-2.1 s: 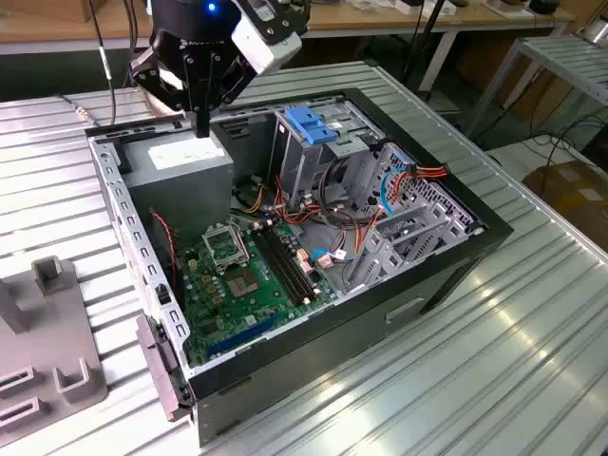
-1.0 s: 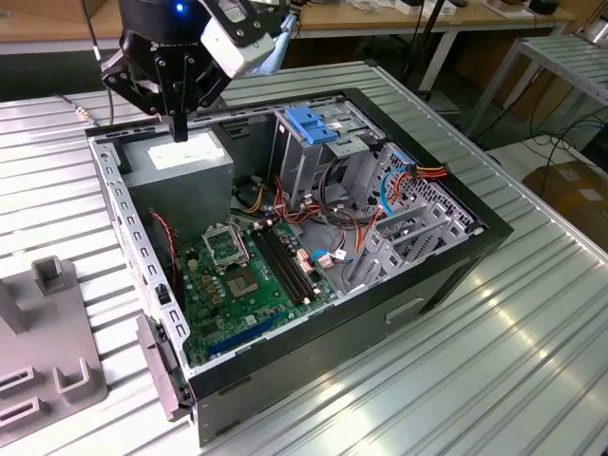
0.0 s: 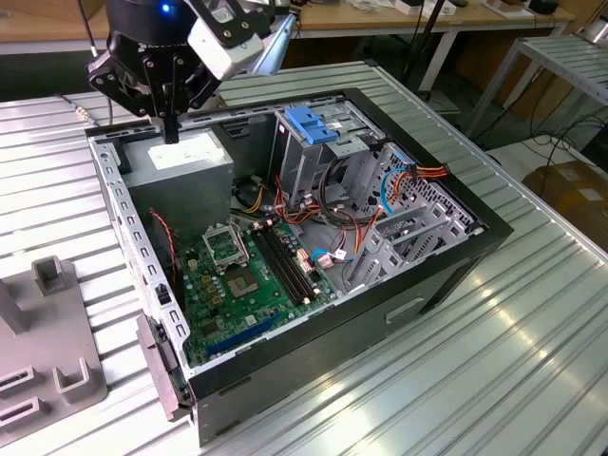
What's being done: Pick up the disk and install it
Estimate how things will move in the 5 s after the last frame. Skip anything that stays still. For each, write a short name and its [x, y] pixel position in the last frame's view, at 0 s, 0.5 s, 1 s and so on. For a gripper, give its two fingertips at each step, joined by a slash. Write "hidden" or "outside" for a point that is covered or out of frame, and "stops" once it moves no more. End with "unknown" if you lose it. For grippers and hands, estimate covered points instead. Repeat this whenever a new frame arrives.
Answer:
gripper: [173, 143]/[173, 143] [169, 144]/[168, 144] [163, 145]/[163, 145] [157, 146]/[156, 146] [152, 147]/[152, 147] [147, 148]/[147, 148] [141, 149]/[141, 149] [137, 150]/[137, 150] [128, 152]/[128, 152] [121, 154]/[121, 154] [111, 156]/[111, 156]

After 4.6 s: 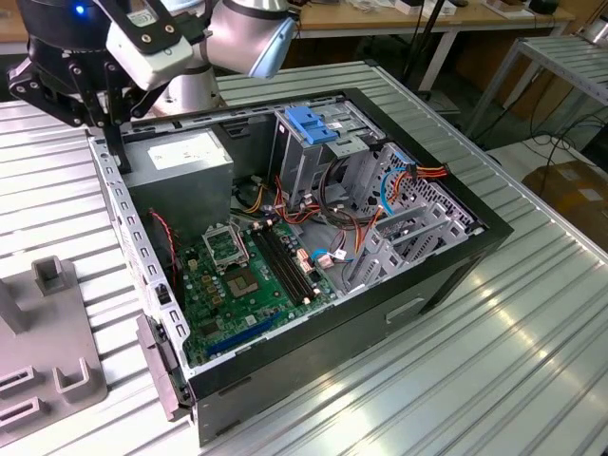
gripper: [119, 154]/[119, 154] [109, 156]/[109, 156] [102, 158]/[102, 158] [91, 160]/[91, 160] [77, 161]/[77, 161] [63, 155]/[63, 155] [34, 158]/[34, 158] [1, 163]/[1, 163] outside outside outside

